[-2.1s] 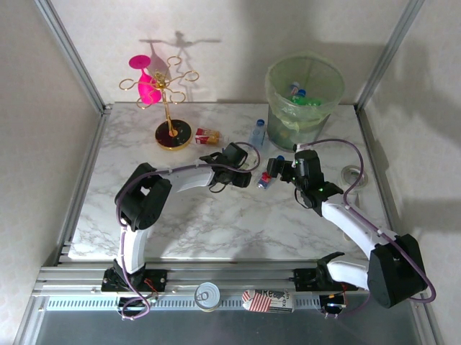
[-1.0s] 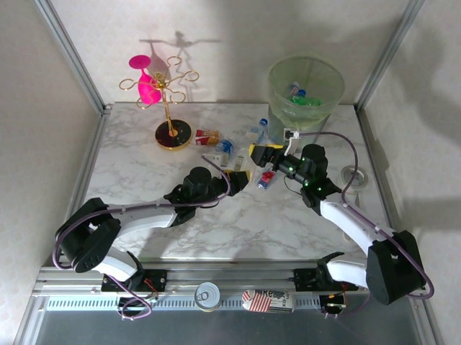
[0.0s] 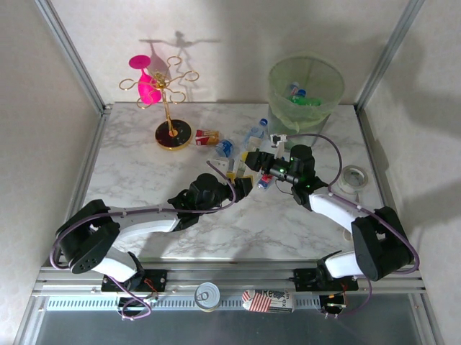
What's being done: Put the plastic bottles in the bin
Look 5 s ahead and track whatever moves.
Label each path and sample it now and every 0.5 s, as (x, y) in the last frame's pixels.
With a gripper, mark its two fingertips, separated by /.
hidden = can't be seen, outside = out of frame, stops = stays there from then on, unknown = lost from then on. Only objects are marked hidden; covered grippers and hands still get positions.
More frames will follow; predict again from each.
clear bottle with pale label: (246, 159) (256, 145) (277, 116) (302, 84) (307, 83) (311, 88) stops
red-label bottle with blue cap: (269, 172) (269, 172) (269, 172) (269, 172) (269, 172) (269, 172) (269, 172) (271, 172) (269, 169) (261, 162) (255, 154)
robot's left gripper: (239, 175)/(251, 178) (222, 167)/(244, 171) (192, 171)/(212, 165) (198, 179)/(218, 173) (214, 177)/(234, 173) (229, 172)/(250, 171) (255, 170)/(277, 175) (256, 178)/(277, 184) (263, 178)/(274, 182) (254, 170)/(266, 174) (251, 166)/(262, 170)
robot's right gripper: (243, 156)/(250, 157) (250, 144)/(258, 146) (295, 74)/(306, 77) (307, 67)/(319, 72) (301, 63)/(325, 70) (318, 71)/(344, 78) (304, 126)/(325, 133) (299, 148)/(317, 157) (299, 147)/(317, 156) (281, 147)/(295, 153) (256, 148)/(267, 150)

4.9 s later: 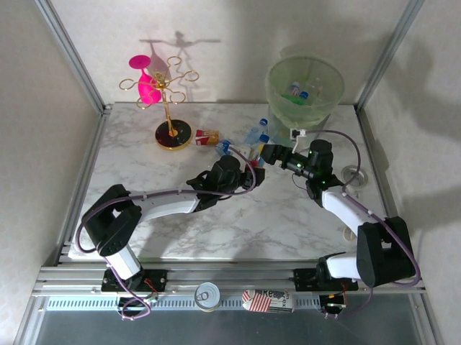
red-label bottle with blue cap: (256, 154) (252, 155) (251, 150) (292, 92) (301, 76) (299, 82) (298, 86) stops
robot's left gripper: (251, 166)/(263, 170) (247, 167)/(260, 172) (230, 162)/(253, 168) (192, 160)/(215, 158) (169, 168)/(190, 160) (167, 167)/(187, 159) (164, 166)/(185, 157) (190, 147)/(212, 143) (203, 150)/(225, 152) (207, 160)/(224, 162) (211, 163)/(224, 164)
robot's right gripper: (259, 148)/(270, 149) (248, 151)/(255, 152) (251, 141)/(257, 142) (292, 79)/(302, 81) (308, 60)/(318, 65) (297, 60)/(316, 70) (305, 67)/(327, 75) (265, 119)/(287, 119) (256, 152)/(276, 152) stops

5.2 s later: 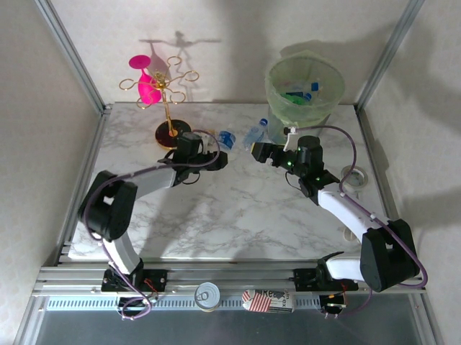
blue-label bottle with white cap: (224, 144) (238, 143) (244, 144) (250, 140) (281, 91) (294, 84) (307, 79) (318, 80) (324, 82) stops
robot's left gripper: (214, 158)/(226, 158) (232, 160)/(243, 162) (237, 162)/(248, 165) (229, 155)/(248, 161) (187, 156)/(211, 151) (187, 163)/(209, 157) (188, 164)/(210, 157) (188, 164)/(209, 156) (184, 159)/(204, 149) (192, 149)/(207, 134) (197, 149)/(204, 128)
robot's right gripper: (253, 145)/(271, 147) (242, 143)/(253, 145) (238, 144)/(247, 146) (242, 141)/(250, 143) (270, 91)/(285, 90) (302, 61)/(318, 64) (299, 71)/(316, 75) (303, 62)/(329, 69) (290, 89)/(317, 93) (261, 143)/(283, 143) (263, 147)/(285, 148)

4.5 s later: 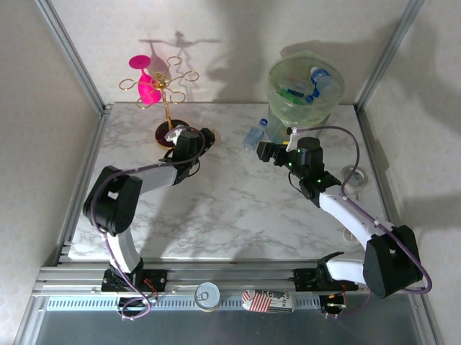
red and gold label bottle: (207, 137) (207, 137) (207, 137) (208, 140) (209, 148) (208, 155) (206, 155) (209, 155) (214, 153) (218, 150) (219, 148)
robot's left gripper: (192, 149)/(207, 134) (197, 149)/(204, 128) (204, 144)/(205, 123) (206, 145)/(207, 130) (204, 158)/(210, 144) (201, 164)/(213, 150) (202, 163)/(211, 154) (210, 159)/(218, 148) (219, 158)/(226, 148) (221, 157)/(228, 146) (216, 159)/(229, 141)
robot's right gripper: (261, 143)/(283, 144) (263, 147)/(285, 148) (267, 149)/(289, 149) (271, 149)/(295, 150) (271, 148)/(294, 149) (271, 149)/(294, 149) (272, 150)/(296, 151) (250, 161)/(266, 156) (230, 167)/(239, 163) (226, 167)/(232, 165) (227, 165)/(230, 164)

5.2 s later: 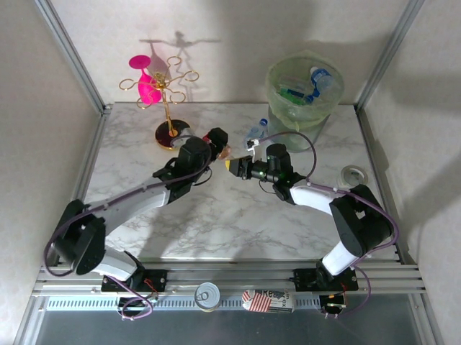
red and gold label bottle: (218, 147) (237, 112) (298, 82) (301, 88) (305, 90) (308, 92) stops
bluish water bottle with blue cap: (254, 135) (254, 135) (254, 135) (254, 135) (254, 135) (254, 135) (256, 134) (248, 137) (240, 140) stops
robot's left gripper: (209, 152)/(222, 133) (171, 156)/(183, 140) (182, 159)/(195, 146) (189, 161)/(202, 148) (202, 148)/(218, 137) (234, 143)/(254, 139) (239, 145)/(260, 146) (247, 143)/(258, 144) (233, 151)/(245, 149) (231, 158)/(242, 158) (233, 157)/(245, 159)
robot's right gripper: (227, 163)/(231, 162) (244, 132)/(249, 131) (296, 102)/(302, 102) (295, 92)/(309, 94) (300, 91)/(326, 94) (290, 134)/(310, 137) (286, 144)/(304, 147) (286, 144)/(303, 147) (274, 145)/(289, 148) (244, 144)/(259, 144) (231, 142)/(241, 141)

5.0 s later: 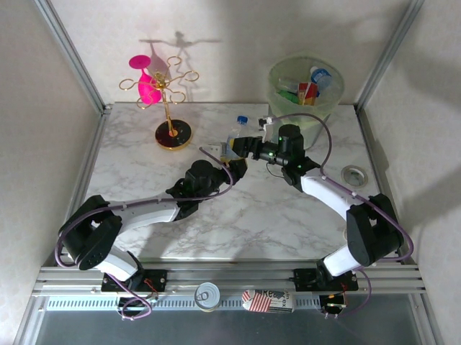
bluish water bottle with blue cap: (236, 141) (238, 132) (285, 73) (287, 72) (290, 71) stops
robot's left gripper: (233, 157)/(245, 159) (214, 152)/(237, 154) (182, 155)/(202, 148) (177, 163)/(194, 153) (173, 162)/(190, 151) (166, 162)/(184, 150) (156, 162)/(174, 149) (151, 161)/(168, 147) (141, 162)/(158, 147) (121, 164)/(140, 146) (108, 176)/(131, 159)
robot's right gripper: (231, 142)/(241, 141) (233, 133)/(242, 132) (279, 75)/(290, 76) (291, 67)/(302, 70) (285, 64)/(309, 68) (293, 58)/(319, 61) (286, 67)/(306, 74) (284, 62)/(302, 69) (279, 63)/(303, 69) (289, 89)/(316, 90) (293, 158)/(318, 160)

